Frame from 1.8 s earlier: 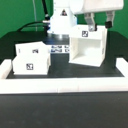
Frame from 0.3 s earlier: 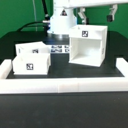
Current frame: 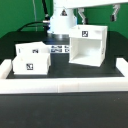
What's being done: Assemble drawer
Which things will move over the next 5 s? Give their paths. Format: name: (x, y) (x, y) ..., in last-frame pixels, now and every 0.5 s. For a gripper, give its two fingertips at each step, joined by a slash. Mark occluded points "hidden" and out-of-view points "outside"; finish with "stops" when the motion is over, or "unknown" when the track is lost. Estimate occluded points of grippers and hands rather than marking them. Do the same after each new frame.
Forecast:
white drawer housing: (88, 45) (88, 45) (88, 45) (88, 45) (88, 46) (86, 45) (85, 45) (86, 47) (87, 51) (93, 53) (99, 55)
gripper: (88, 24)/(110, 22) (92, 22)/(113, 21) (94, 23)/(112, 22) (96, 27)/(114, 28) (96, 33)/(114, 34) (101, 33)/(107, 33) (102, 33)/(103, 33) (102, 33)/(104, 33) (106, 38)/(107, 38) (108, 41)/(109, 41) (109, 44)/(110, 45)

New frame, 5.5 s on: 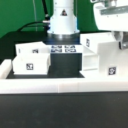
white drawer housing: (106, 57) (109, 58) stops
gripper: (122, 48)/(123, 48) (123, 50)/(123, 50) (122, 48)/(126, 49) (113, 31)/outside (89, 20)/(110, 14) (71, 28)/(92, 23) (61, 32)/(82, 29) (45, 42)/(66, 40) (40, 47)/(60, 46) (38, 55)/(58, 54) (35, 63)/(54, 63)

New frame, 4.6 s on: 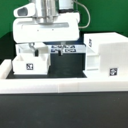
white drawer with knob: (31, 64) (31, 64) (31, 64) (29, 63) (29, 62) (32, 59) (37, 59) (46, 60) (53, 61) (59, 62) (63, 63)
gripper: (38, 56)/(58, 56) (35, 64)/(54, 64) (37, 64)/(53, 64) (44, 64)/(46, 64) (44, 64)/(46, 64) (48, 59)/(50, 59) (48, 59)/(50, 59) (55, 59)/(56, 59) (54, 59)/(55, 59) (58, 59)/(58, 59) (57, 60)/(58, 60)

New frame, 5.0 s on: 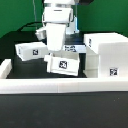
white drawer housing: (109, 57) (109, 57) (109, 57) (109, 57) (109, 57) (109, 57) (109, 57) (109, 57) (110, 57) (111, 57) (113, 58)
white drawer with knob: (63, 63) (66, 66) (59, 66) (60, 67) (60, 67) (62, 67) (68, 69) (72, 70) (77, 71) (81, 71) (83, 72)
gripper: (57, 60)/(58, 60) (60, 62)/(60, 62) (55, 63)/(55, 62) (48, 63)/(48, 63) (52, 64)/(52, 64) (58, 65)/(58, 64) (65, 66)/(65, 66) (61, 67)/(61, 66) (68, 68)/(68, 67) (70, 68)/(70, 68) (73, 68)/(72, 68)

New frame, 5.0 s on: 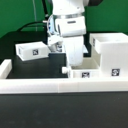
white drawer with knob: (83, 72) (83, 72) (86, 72) (88, 72) (90, 72) stops
gripper: (73, 68)/(72, 68) (74, 68)/(74, 68) (76, 68)/(76, 68) (79, 68)/(79, 68) (81, 68)/(81, 68) (85, 66)/(83, 60) (80, 54)/(78, 48) (64, 60)/(63, 53) (60, 67)/(60, 59) (64, 76)/(63, 66) (71, 77)/(69, 67)

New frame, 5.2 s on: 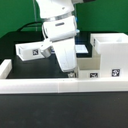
white drawer with knob: (90, 72) (93, 72) (96, 72) (101, 72) (106, 72) (107, 72) stops
gripper: (71, 77)/(69, 67) (78, 78)/(76, 68) (79, 78)/(77, 68) (83, 78)/(79, 68) (92, 77)/(86, 67) (79, 77)/(75, 68) (59, 68)/(59, 60) (53, 56)/(57, 50) (52, 57)/(57, 50) (43, 53)/(57, 48) (41, 49)/(58, 45)

